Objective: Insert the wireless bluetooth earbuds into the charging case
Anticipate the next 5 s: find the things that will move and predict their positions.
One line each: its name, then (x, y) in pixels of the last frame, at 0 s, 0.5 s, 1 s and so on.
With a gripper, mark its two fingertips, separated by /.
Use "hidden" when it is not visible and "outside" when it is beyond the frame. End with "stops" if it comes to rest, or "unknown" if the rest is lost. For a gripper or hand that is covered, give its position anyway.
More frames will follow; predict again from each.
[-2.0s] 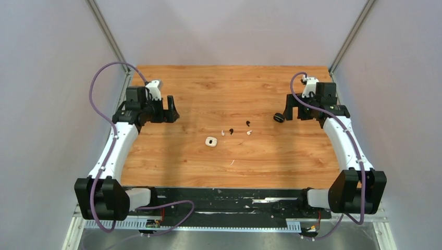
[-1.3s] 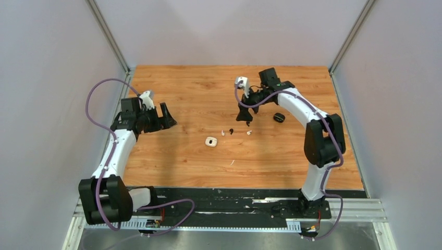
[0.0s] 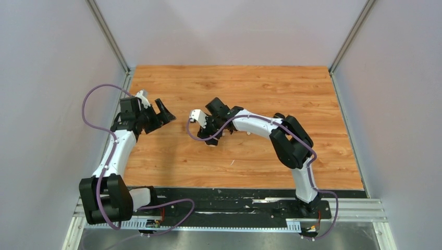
white charging case: (211, 142) hidden hidden (217, 80) (214, 83) (213, 81) (213, 79) (212, 78) (212, 76) (213, 77) (218, 86)
robot's left gripper: (161, 125)/(174, 117) (161, 125)/(174, 117) (169, 121)/(180, 114) (193, 86)/(201, 94) (205, 81)/(211, 92) (211, 83)/(215, 91) (210, 76)/(215, 83) (211, 75)/(216, 82) (213, 77)/(216, 82) (215, 77)/(217, 80) (221, 87)/(222, 91)
robot's right gripper: (207, 144)/(210, 133) (212, 146)/(214, 138) (213, 136)/(215, 129) (219, 86)/(223, 76) (214, 89)/(217, 78) (213, 86)/(215, 77) (212, 86)/(214, 77) (211, 85)/(214, 76) (212, 82)/(215, 73) (211, 86)/(216, 70) (227, 91)/(234, 66)

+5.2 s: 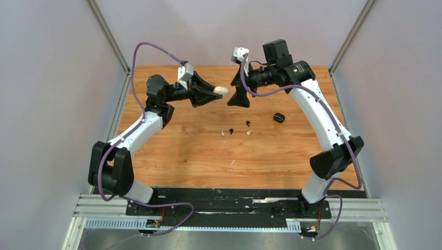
white charging case: (220, 91) (220, 94) (219, 96) (219, 94) (221, 96) (222, 96) (222, 96) (222, 96) (223, 98) stops
robot's left gripper: (222, 91)/(222, 96) (222, 97)/(222, 101) (221, 97)/(222, 101) (221, 95)/(222, 99) (223, 98)/(223, 102) (223, 98)/(223, 102) (223, 98)/(223, 102) (223, 99)/(224, 102) (221, 95)/(224, 104) (219, 88)/(221, 97) (219, 91)/(221, 98)
robot's right gripper: (227, 104)/(230, 86) (225, 107)/(229, 95) (225, 100)/(231, 90) (225, 97)/(232, 86) (228, 91)/(234, 82) (227, 93)/(232, 84) (226, 94)/(228, 89) (226, 94)/(226, 93) (230, 93)/(231, 92) (229, 98)/(229, 97) (227, 96)/(227, 95)

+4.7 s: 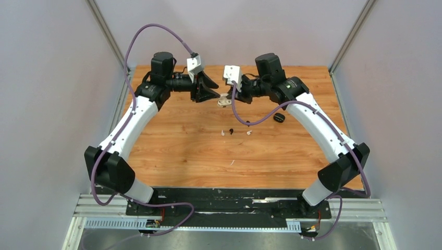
white charging case: (224, 101) (224, 101) (224, 100) (223, 100) (223, 101) (222, 102) (222, 103) (220, 104) (216, 107) (212, 106) (208, 104)
robot's left gripper: (219, 87)/(220, 96) (220, 92)/(221, 98) (223, 93)/(224, 97) (224, 92)/(226, 96) (225, 92)/(226, 95) (225, 94)/(226, 96) (225, 96)/(225, 98) (222, 94)/(222, 96) (216, 100)/(217, 101) (209, 100)/(210, 101) (205, 97)/(206, 98)
robot's right gripper: (227, 97)/(227, 96) (227, 97)/(227, 96) (226, 96)/(226, 95) (226, 96)/(227, 95) (226, 96)/(227, 95) (227, 96)/(227, 95) (228, 101)/(233, 85) (247, 96)/(258, 86) (255, 108)/(264, 99) (255, 126)/(257, 120) (251, 130)/(250, 124)

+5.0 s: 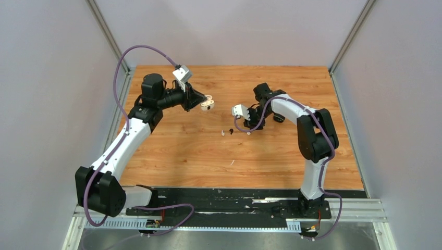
white earbud: (249, 133) (249, 133) (247, 135) (247, 138) (245, 141) (243, 142) hidden (243, 142) stops
robot's right gripper: (251, 131)/(250, 125) (250, 132)/(249, 125) (247, 134)/(247, 127) (248, 137)/(248, 130) (247, 143)/(247, 138) (248, 148)/(247, 143) (245, 150)/(244, 144) (241, 138)/(241, 133) (240, 142)/(239, 137) stops

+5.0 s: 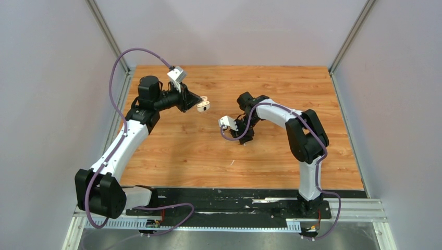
white earbud: (244, 144) (244, 144) (243, 140) (237, 125) (233, 114) (234, 114) (233, 113) hidden hidden hidden (233, 115)
robot's right gripper: (240, 144)/(239, 139) (240, 144)/(239, 140) (240, 140)/(239, 138) (236, 109)/(236, 108) (237, 101)/(237, 100) (234, 111)/(236, 106) (239, 115)/(239, 109) (236, 115)/(236, 109) (234, 116)/(234, 111) (232, 116)/(232, 112) (230, 115)/(230, 112)

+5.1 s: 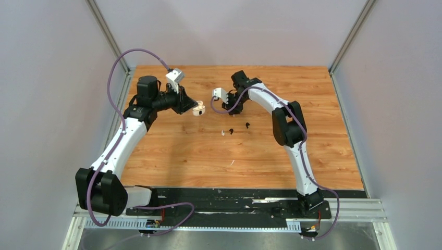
white charging case: (199, 109) (199, 109) (199, 109) (199, 109) (202, 105) (207, 98) (210, 93) stops
white earbud: (233, 115) (233, 115) (234, 114) (236, 112) (233, 103) (222, 82) (214, 81) (211, 83) stops
robot's left gripper: (196, 102)/(197, 103) (196, 102)/(197, 103) (196, 102)/(197, 103) (196, 102)/(197, 103) (198, 102)/(199, 103) (206, 91)/(207, 92) (207, 85)/(208, 85) stops
robot's right gripper: (230, 115)/(230, 112) (230, 115)/(230, 112) (230, 114)/(231, 112) (231, 113)/(231, 112) (234, 93)/(234, 90) (218, 75)/(219, 72) (212, 84)/(213, 81) stops

